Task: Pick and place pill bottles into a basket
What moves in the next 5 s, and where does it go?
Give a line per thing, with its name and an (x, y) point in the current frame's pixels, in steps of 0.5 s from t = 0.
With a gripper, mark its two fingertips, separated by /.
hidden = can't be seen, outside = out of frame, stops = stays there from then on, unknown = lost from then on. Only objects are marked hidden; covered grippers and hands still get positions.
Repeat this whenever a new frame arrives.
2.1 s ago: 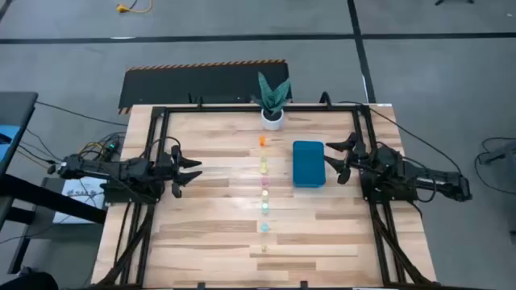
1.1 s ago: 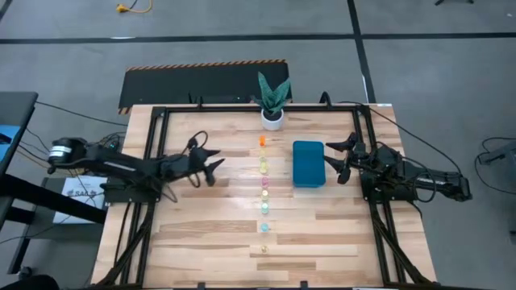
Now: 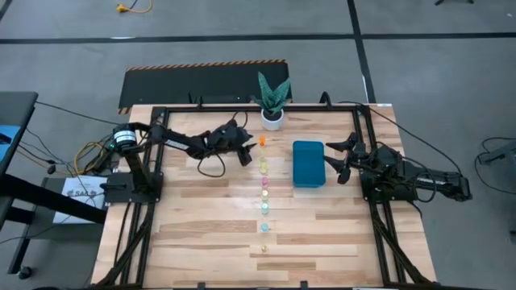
robot's left gripper: (255, 137)/(257, 143) (256, 133)/(259, 140) (257, 134)/(260, 141) (259, 134)/(262, 140) (259, 133)/(262, 139) (261, 136)/(264, 142) (262, 134)/(265, 141) (262, 132)/(266, 141) (264, 132)/(268, 141) (264, 133)/(267, 138) (266, 136)/(268, 139)

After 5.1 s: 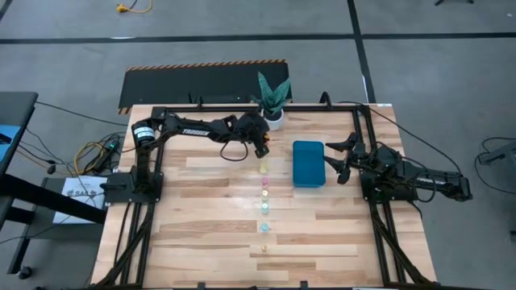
orange pill bottle: (265, 138) (282, 141) (295, 146) (302, 151) stops
robot's left gripper: (268, 135)/(270, 139) (287, 134)/(288, 138) (297, 142)/(298, 146) (304, 147)/(305, 151) (301, 142)/(301, 146) (300, 144)/(301, 149) (294, 144)/(294, 149) (270, 150)/(271, 155) (258, 144)/(260, 149) (256, 148)/(257, 153) (246, 149)/(248, 157)

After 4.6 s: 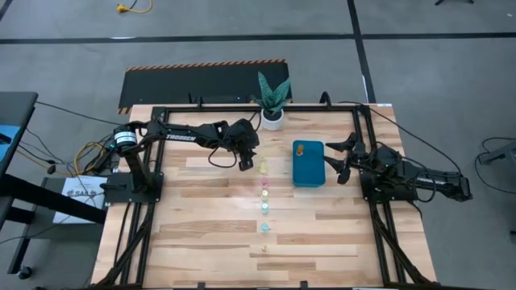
yellow pill bottle: (263, 162) (263, 162) (263, 162) (263, 162) (263, 162) (262, 160) (268, 152) (276, 146) (289, 152) (302, 157) (300, 160)
robot's left gripper: (255, 148)/(256, 153) (246, 147)/(249, 157) (255, 145)/(257, 156) (259, 144)/(261, 155) (262, 146)/(263, 156) (264, 148)/(265, 157) (266, 151)/(266, 154) (282, 140)/(283, 144) (296, 151)/(296, 155) (304, 153)/(304, 158) (302, 157)/(302, 161)

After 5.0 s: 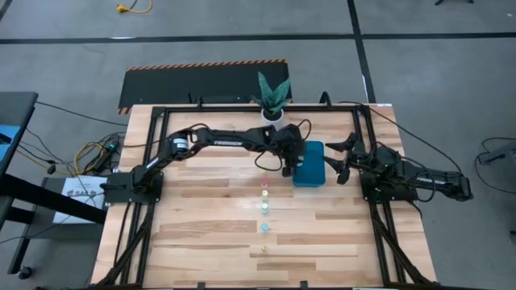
yellow pill bottle: (264, 170) (264, 170) (264, 170) (264, 170) (264, 170) (264, 170) (264, 170) (264, 170) (264, 168) (274, 162) (294, 158)
robot's left gripper: (302, 157)/(302, 161) (302, 158)/(302, 162) (302, 155)/(302, 163) (294, 147)/(293, 156) (268, 148)/(269, 157) (261, 155)/(262, 163) (263, 162)/(263, 170) (264, 160)/(265, 169) (267, 160)/(267, 168) (272, 158)/(273, 161) (297, 153)/(296, 157)

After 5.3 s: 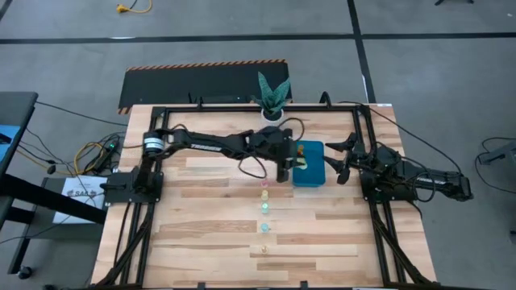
robot's left gripper: (305, 159)/(305, 163) (304, 166)/(304, 170) (303, 167)/(303, 171) (303, 165)/(303, 172) (306, 158)/(305, 167) (282, 163)/(282, 172) (258, 169)/(259, 177) (257, 172)/(258, 180) (261, 174)/(261, 182) stops

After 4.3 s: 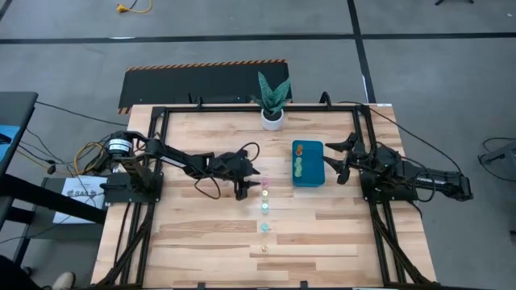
pink pill bottle: (264, 183) (264, 183) (264, 183) (264, 183) (264, 183) (264, 183) (265, 183) (279, 176) (298, 175) stops
robot's left gripper: (261, 174)/(261, 183) (262, 173)/(262, 181) (261, 172)/(262, 181) (261, 173)/(262, 182) (262, 176)/(263, 184) (267, 177)/(267, 186) (270, 180)/(270, 185) (282, 174)/(282, 179) (305, 170)/(305, 174) (306, 175)/(305, 179) (304, 175)/(304, 180)

